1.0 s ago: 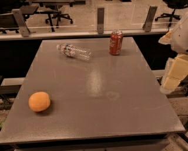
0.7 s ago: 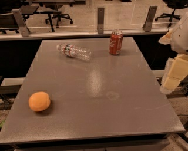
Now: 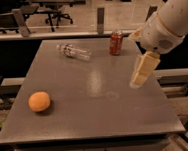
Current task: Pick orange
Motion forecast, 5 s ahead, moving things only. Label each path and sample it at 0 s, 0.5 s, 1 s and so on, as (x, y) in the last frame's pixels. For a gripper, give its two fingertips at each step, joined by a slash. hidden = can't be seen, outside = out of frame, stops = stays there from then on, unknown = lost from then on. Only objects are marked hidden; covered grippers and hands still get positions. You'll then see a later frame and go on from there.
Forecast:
orange: (39, 102) (39, 102) (39, 102) (39, 102) (39, 102) (39, 102) (39, 102) (39, 102) (39, 102) (40, 99) (43, 91)
robot gripper: (134, 86)/(129, 38) (113, 87)/(106, 40) (95, 94)/(84, 49) (82, 100)/(70, 57) (72, 106)/(58, 64) (63, 111)/(48, 70) (56, 115)/(39, 74) (49, 118)/(33, 80) (43, 117)/(31, 89) (42, 110)/(35, 91) (45, 101)/(37, 83)

